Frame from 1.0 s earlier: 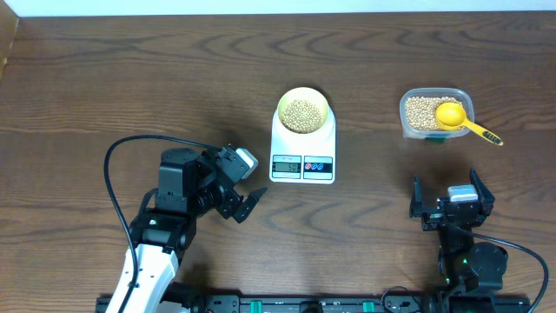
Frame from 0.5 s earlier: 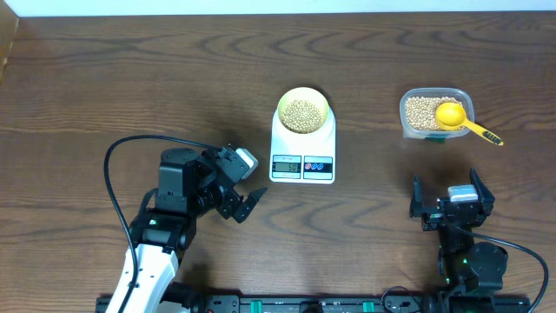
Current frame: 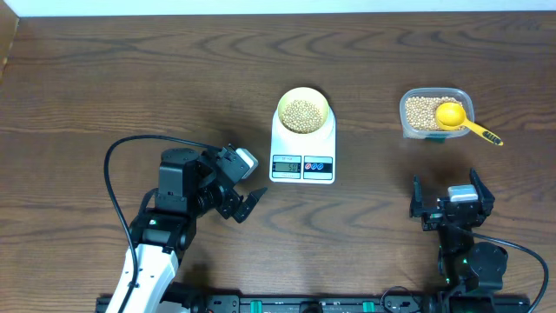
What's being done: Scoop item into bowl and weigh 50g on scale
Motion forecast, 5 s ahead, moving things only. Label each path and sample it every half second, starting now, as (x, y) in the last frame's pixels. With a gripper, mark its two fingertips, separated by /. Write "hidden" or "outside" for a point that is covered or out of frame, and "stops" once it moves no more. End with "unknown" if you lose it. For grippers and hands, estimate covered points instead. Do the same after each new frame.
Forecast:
robot's left gripper: (235, 156)/(264, 189) (235, 156)/(264, 189) (234, 153)/(263, 187) (171, 153)/(221, 161) (156, 170)/(206, 171) (147, 170)/(197, 168) (156, 174)/(203, 172) stops

